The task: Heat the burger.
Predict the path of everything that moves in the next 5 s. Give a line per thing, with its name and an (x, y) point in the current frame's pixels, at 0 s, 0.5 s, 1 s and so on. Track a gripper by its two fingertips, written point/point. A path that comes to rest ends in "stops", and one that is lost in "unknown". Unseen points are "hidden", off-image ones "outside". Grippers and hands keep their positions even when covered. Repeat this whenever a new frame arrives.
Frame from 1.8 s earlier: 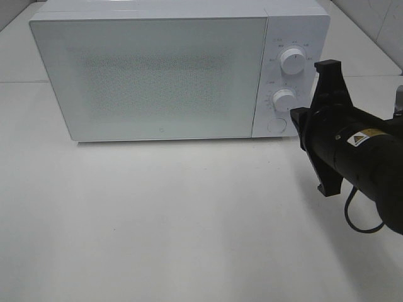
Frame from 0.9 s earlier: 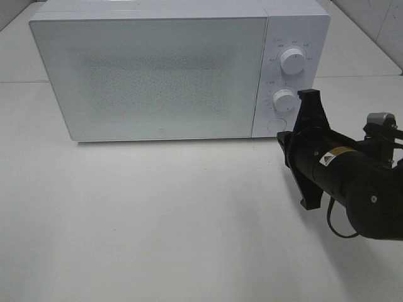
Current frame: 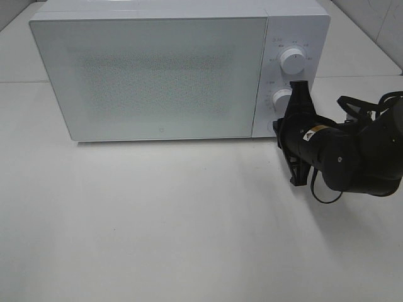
white microwave door: (156, 79) (156, 79) (156, 79) (155, 86) (135, 106) (104, 130) (91, 135) stops
right gripper: (274, 123)/(275, 127) (271, 123)/(273, 127) (274, 122)/(275, 126) (272, 123)/(273, 127) (270, 123)/(271, 127) (270, 122)/(271, 126) (269, 127)/(270, 132) (266, 139)/(268, 143) (268, 151)/(270, 154) (268, 161)/(272, 162) (274, 151)/(276, 153)

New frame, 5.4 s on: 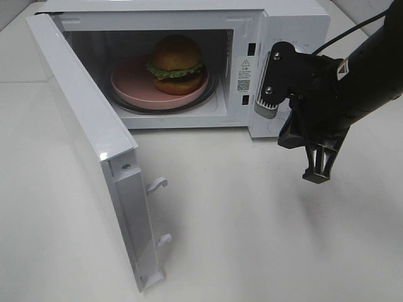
right gripper: (280, 140)/(281, 144) (292, 128)/(294, 133) (308, 119)/(312, 128) (301, 112)/(306, 138) (287, 106)/(293, 152) (265, 101)/(271, 151) (236, 95)/(241, 142) (207, 90)/(211, 132) (186, 86)/(190, 126) (178, 84)/(180, 122) (178, 81)/(179, 117)

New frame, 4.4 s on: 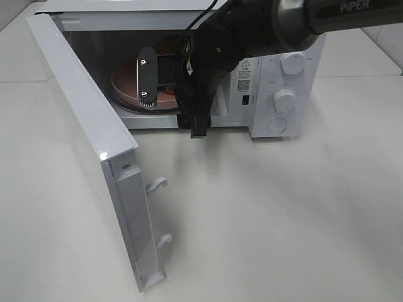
pink plate: (160, 82) (160, 82) (160, 82) (160, 82) (160, 82) (160, 82) (161, 84) (162, 87) (163, 96) (164, 93) (174, 102)
burger with lettuce: (176, 65) (176, 65) (176, 65) (176, 65) (176, 65) (176, 65) (177, 67) (178, 70) (180, 76) (182, 72) (192, 80)
right gripper: (178, 84)/(180, 123) (178, 82)/(179, 118) (178, 79)/(179, 113) (176, 81)/(177, 109) (174, 89)/(174, 108) (171, 97)/(171, 108) (170, 102)/(171, 110) (171, 106)/(172, 113) (175, 116)/(177, 123) (180, 113)/(183, 120) (193, 125)/(195, 132)

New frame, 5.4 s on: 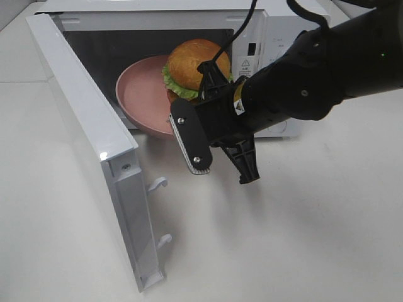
pink plate: (177, 98) (193, 103) (211, 105) (249, 123) (309, 152) (362, 161) (398, 153) (402, 167) hidden hidden hidden
burger with lettuce: (198, 75) (217, 80) (237, 82) (273, 96) (334, 121) (388, 133) (402, 124) hidden hidden hidden hidden
right gripper: (203, 124)/(205, 131) (222, 132)/(225, 139) (243, 139)/(246, 146) (277, 169)/(281, 177) (343, 207)/(349, 219) (394, 220)/(397, 233) outside outside outside (402, 236)/(402, 244) (402, 219)/(402, 226)

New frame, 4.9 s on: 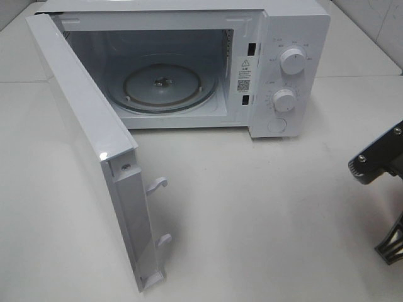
right gripper: (402, 220)/(402, 228) (402, 214)/(402, 220) (402, 218)/(402, 223) (400, 222)/(402, 226) (400, 214)/(395, 227) (401, 197)/(382, 227) (401, 187)/(375, 226) outside outside outside outside

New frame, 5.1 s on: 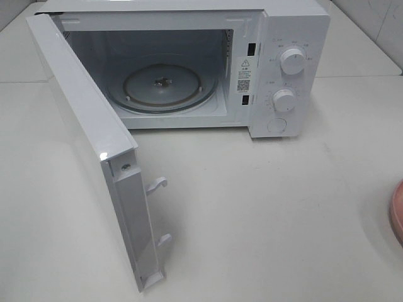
white microwave door: (90, 135) (90, 135) (90, 135) (90, 135) (90, 135) (90, 135) (90, 135) (90, 135) (90, 135) (104, 124) (127, 105)
left gripper: outside outside outside outside outside outside outside outside (51, 92)/(54, 98) (72, 86)/(74, 92) (106, 77)/(109, 82)

